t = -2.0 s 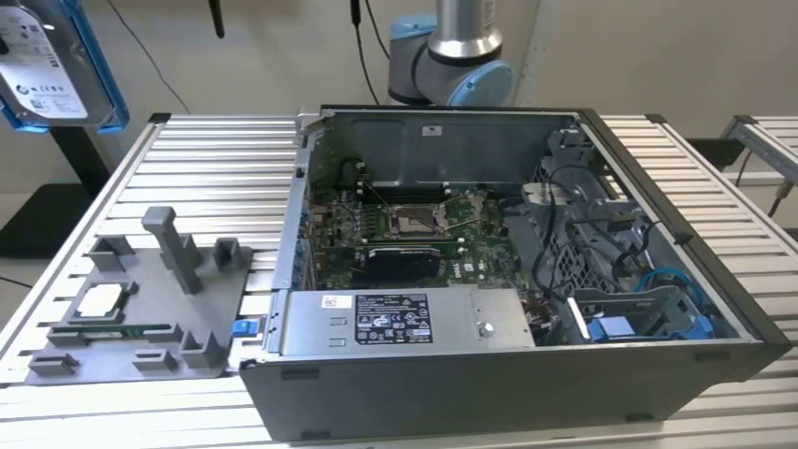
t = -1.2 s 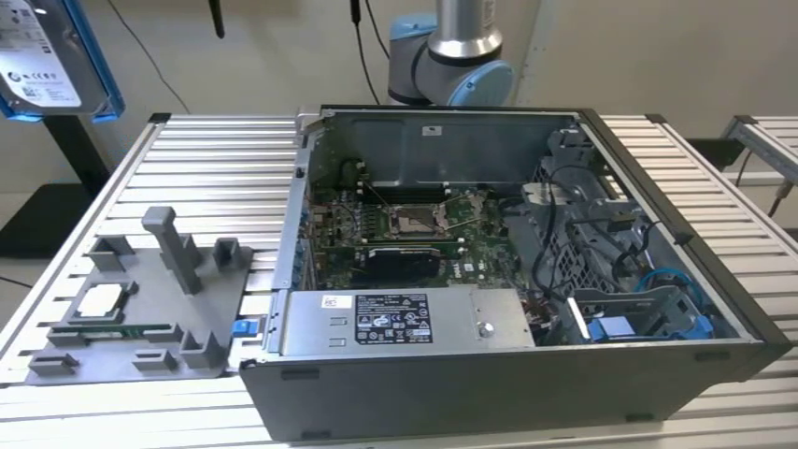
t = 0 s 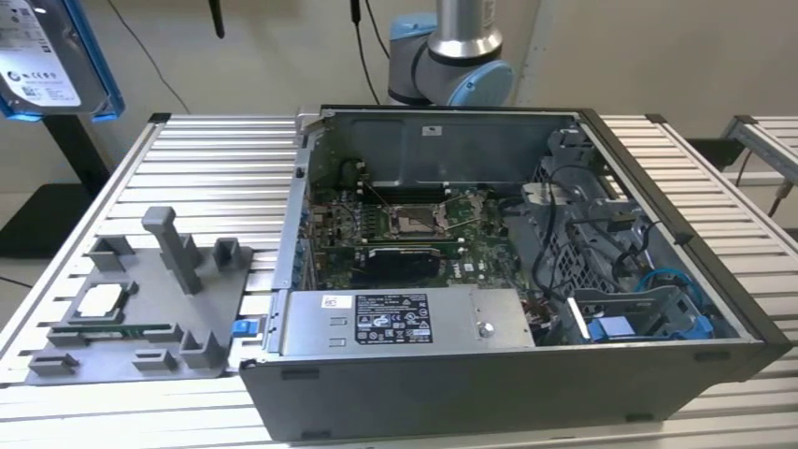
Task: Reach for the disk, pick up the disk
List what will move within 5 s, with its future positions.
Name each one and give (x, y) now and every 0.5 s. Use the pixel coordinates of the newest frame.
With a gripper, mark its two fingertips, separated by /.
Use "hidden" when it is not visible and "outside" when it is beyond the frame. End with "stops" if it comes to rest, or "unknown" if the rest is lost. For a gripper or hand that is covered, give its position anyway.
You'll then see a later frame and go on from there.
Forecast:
hard disk in blue caddy: (24, 39) (29, 39) (36, 39) (45, 39) (55, 39) (66, 39) (77, 39) (87, 39) (96, 39) (106, 39) (116, 39)
gripper: outside (5, 34)/(5, 34) (14, 34)/(14, 34) (24, 34)/(24, 34) (35, 34)/(35, 34) (46, 35)/(46, 35) (56, 35)/(56, 35) (66, 35)/(66, 35) (76, 35)/(76, 35) (87, 35)/(87, 35) (98, 35)/(98, 35)

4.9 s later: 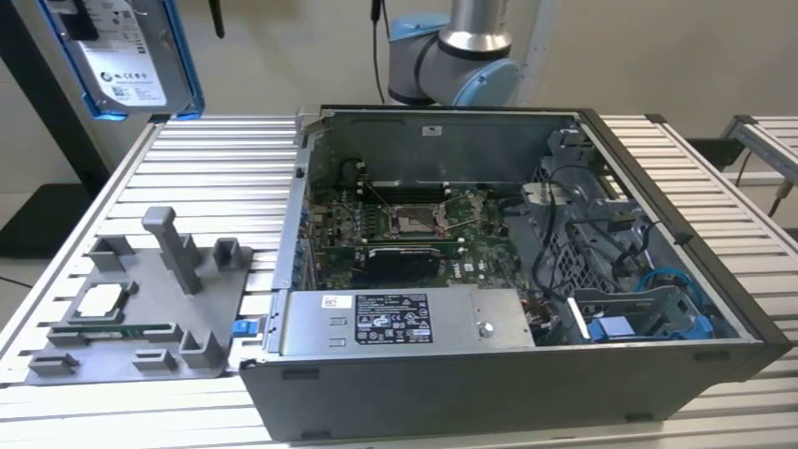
hard disk in blue caddy: (113, 39) (124, 39) (133, 39) (143, 39) (154, 39) (165, 39) (176, 39) (191, 39) (206, 38) (221, 37) (237, 37)
gripper: (95, 35)/(95, 35) (106, 35)/(106, 35) (116, 35)/(116, 35) (126, 35)/(126, 35) (136, 35)/(136, 35) (146, 35)/(146, 35) (157, 35)/(157, 35) (173, 36)/(173, 36) (191, 36)/(191, 36) (208, 36)/(208, 36) (223, 36)/(223, 36)

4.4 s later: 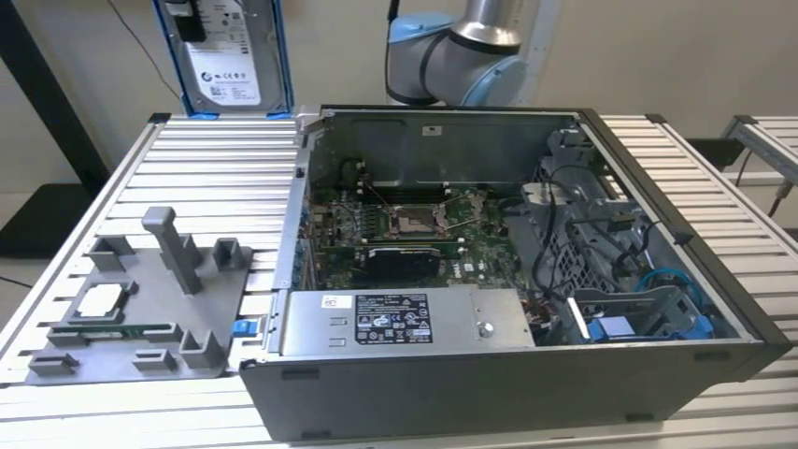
hard disk in blue caddy: (218, 37) (234, 37) (249, 37) (264, 37) (284, 37) (303, 37) (322, 37) (342, 37) (361, 37) (384, 37) (407, 37)
gripper: (205, 36)/(205, 36) (220, 36)/(220, 36) (236, 36)/(236, 36) (251, 36)/(251, 36) (267, 36)/(267, 36) (286, 37)/(286, 37) (303, 37)/(303, 37) (322, 37)/(322, 37) (341, 37)/(341, 37) (364, 38)/(364, 38) (384, 38)/(384, 38)

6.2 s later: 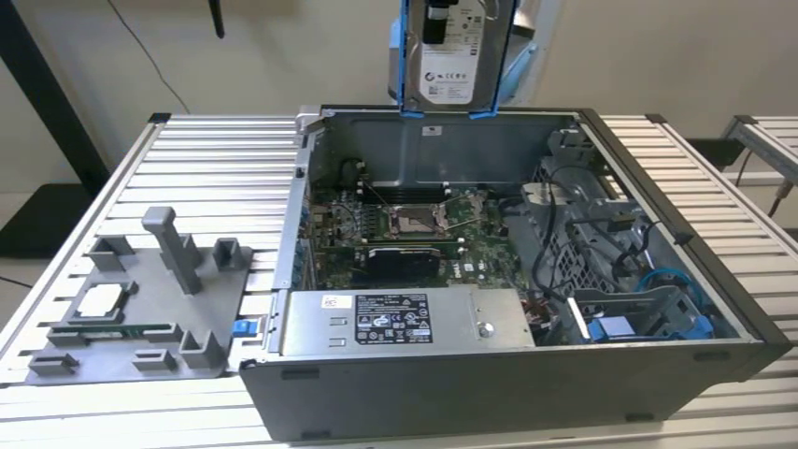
hard disk in blue caddy: (458, 37) (474, 37) (493, 36) (514, 36) (534, 36) (553, 36) (569, 36) (582, 36) (585, 36) stops
gripper: (430, 38)/(430, 38) (448, 39)/(448, 39) (468, 39)/(468, 39) (487, 39)/(487, 39) (507, 39)/(507, 39) (526, 40)/(526, 40) (543, 40)/(543, 40) (555, 40)/(555, 40) (562, 40)/(562, 40) stops

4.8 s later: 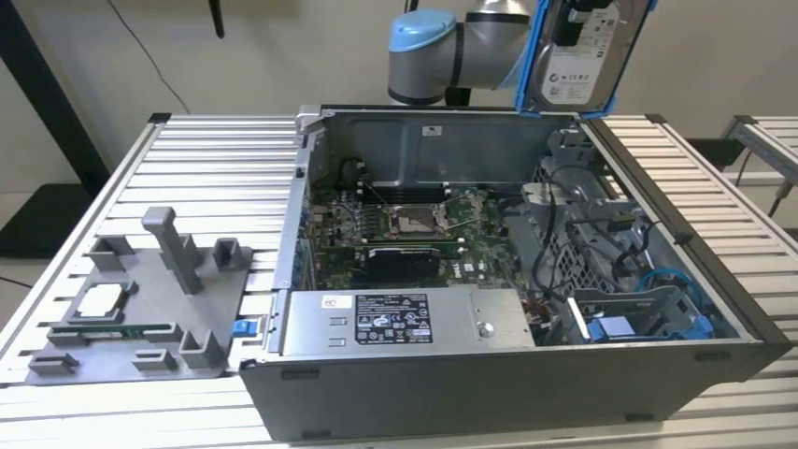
hard disk in blue caddy: (590, 36) (591, 37) (593, 38) (596, 40) (600, 43) (606, 47) (611, 50) (617, 55) (622, 60) (628, 67) (635, 74)
gripper: (563, 40)/(563, 40) (563, 40)/(563, 40) (565, 42)/(565, 42) (568, 45)/(568, 45) (571, 50)/(571, 50) (575, 55)/(575, 55) (579, 59)/(579, 59) (583, 64)/(583, 64) (588, 69)/(588, 69) (594, 75)/(594, 75) (600, 82)/(600, 82)

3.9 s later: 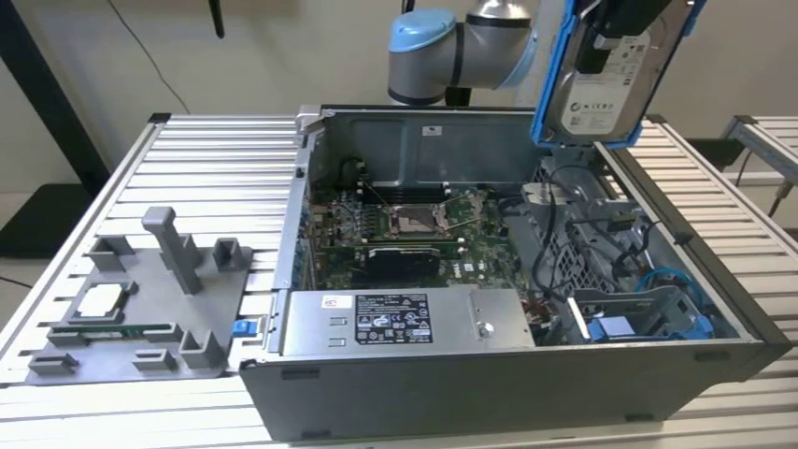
hard disk in blue caddy: (621, 59) (627, 66) (633, 72) (640, 79) (647, 87) (656, 100) (666, 113) (675, 129) (682, 148) (689, 168) (693, 186)
gripper: (587, 68)/(587, 68) (593, 74)/(593, 74) (599, 80)/(599, 80) (606, 88)/(606, 88) (614, 98)/(614, 98) (624, 110)/(624, 110) (633, 124)/(633, 124) (643, 140)/(643, 140) (648, 158)/(648, 158) (657, 178)/(657, 178) (666, 200)/(666, 200)

